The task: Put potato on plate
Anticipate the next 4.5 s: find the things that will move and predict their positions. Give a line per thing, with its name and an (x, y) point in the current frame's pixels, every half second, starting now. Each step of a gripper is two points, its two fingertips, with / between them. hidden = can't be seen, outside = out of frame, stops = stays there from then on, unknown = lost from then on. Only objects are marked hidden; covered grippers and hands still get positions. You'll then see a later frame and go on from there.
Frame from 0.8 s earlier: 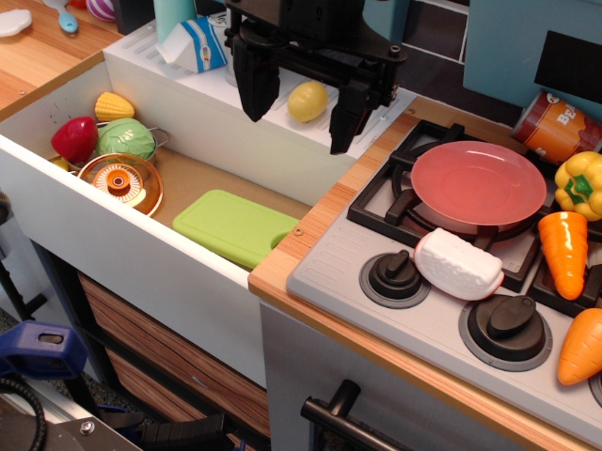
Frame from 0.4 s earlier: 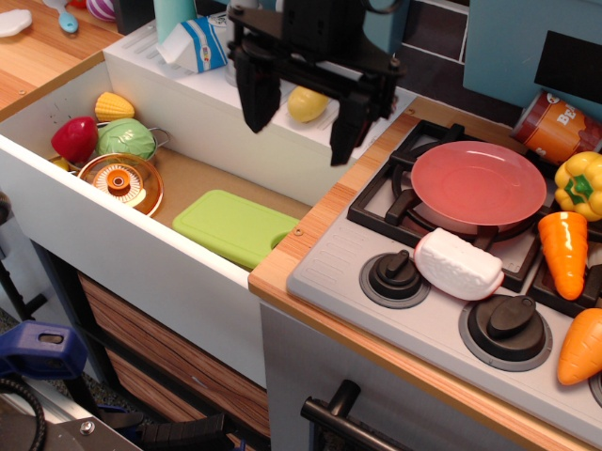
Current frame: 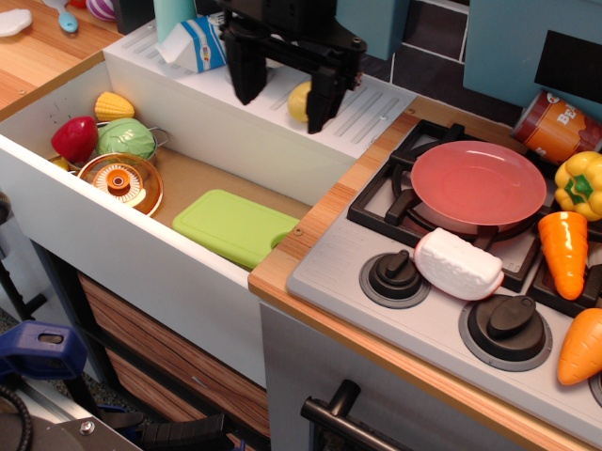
yellow toy potato: (308, 101) (308, 101) (308, 101) (308, 101) (308, 101) (307, 101) (302, 102) (319, 109) (414, 134) (435, 161)
black robot gripper: (245, 103)/(313, 133) (265, 84)/(322, 110) (295, 72)/(344, 96) (288, 73)/(336, 97) (283, 82)/(330, 107) (282, 98)/(328, 122) (279, 113)/(319, 131) (298, 121)/(335, 138) (385, 146)/(432, 168) (403, 173)/(454, 198)

